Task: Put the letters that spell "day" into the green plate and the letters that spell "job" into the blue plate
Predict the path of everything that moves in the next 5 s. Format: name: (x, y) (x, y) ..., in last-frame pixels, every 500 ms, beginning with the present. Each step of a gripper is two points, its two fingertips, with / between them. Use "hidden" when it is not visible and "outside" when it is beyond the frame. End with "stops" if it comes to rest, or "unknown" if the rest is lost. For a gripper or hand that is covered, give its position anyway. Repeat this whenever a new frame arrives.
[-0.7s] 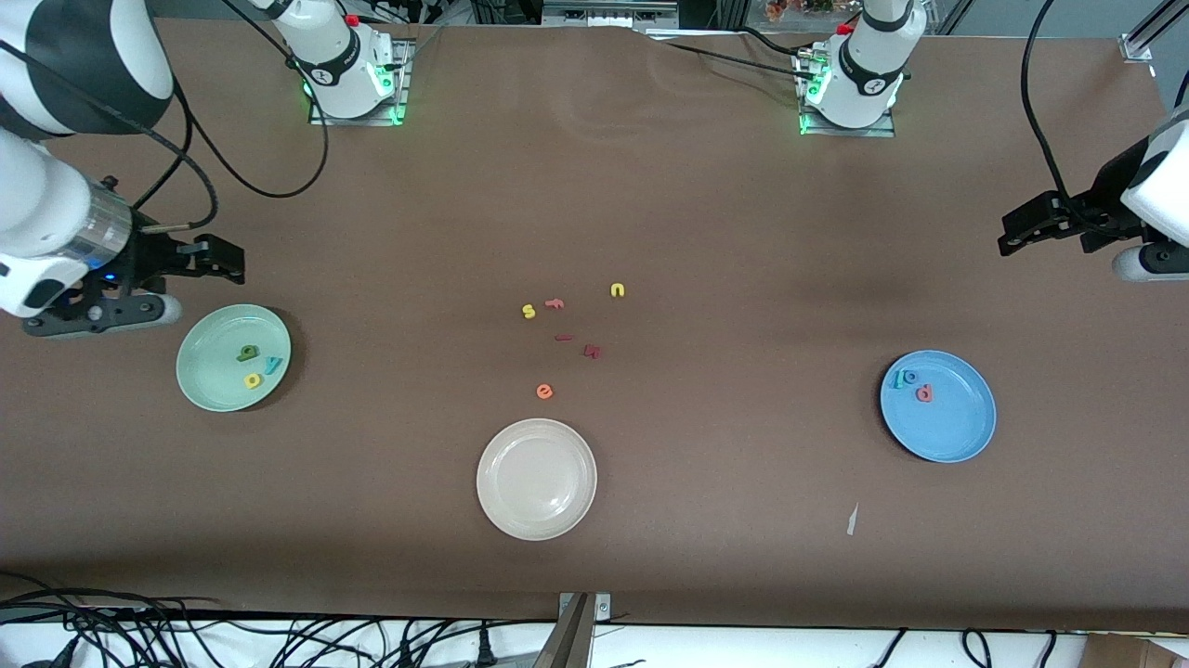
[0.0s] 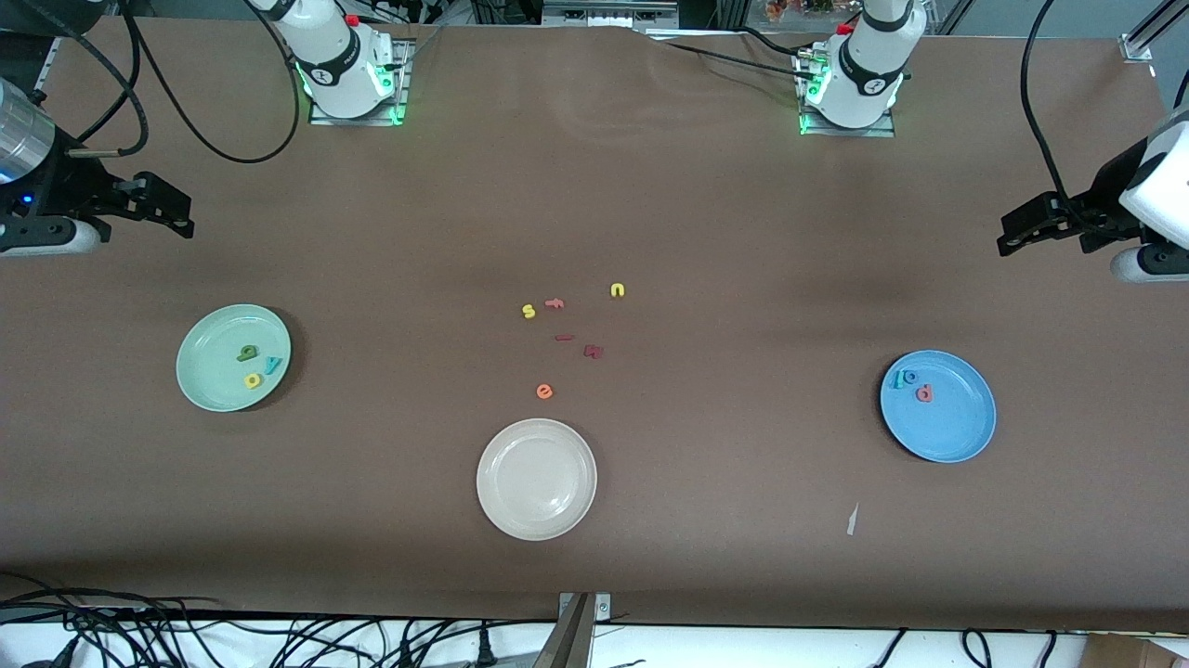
robot's left gripper: (1002, 247)/(1078, 245) (1002, 247)/(1078, 245) (1002, 247)/(1078, 245) (1004, 248)/(1079, 245) (1002, 250)/(1077, 248) (999, 254)/(1074, 252) (999, 255)/(1074, 253) (995, 248)/(1069, 246) (1003, 245)/(1081, 241) (987, 242)/(1065, 240) (972, 239)/(1052, 239)
robot's right gripper: (112, 236)/(188, 232) (122, 229)/(192, 226) (130, 229)/(200, 225) stops

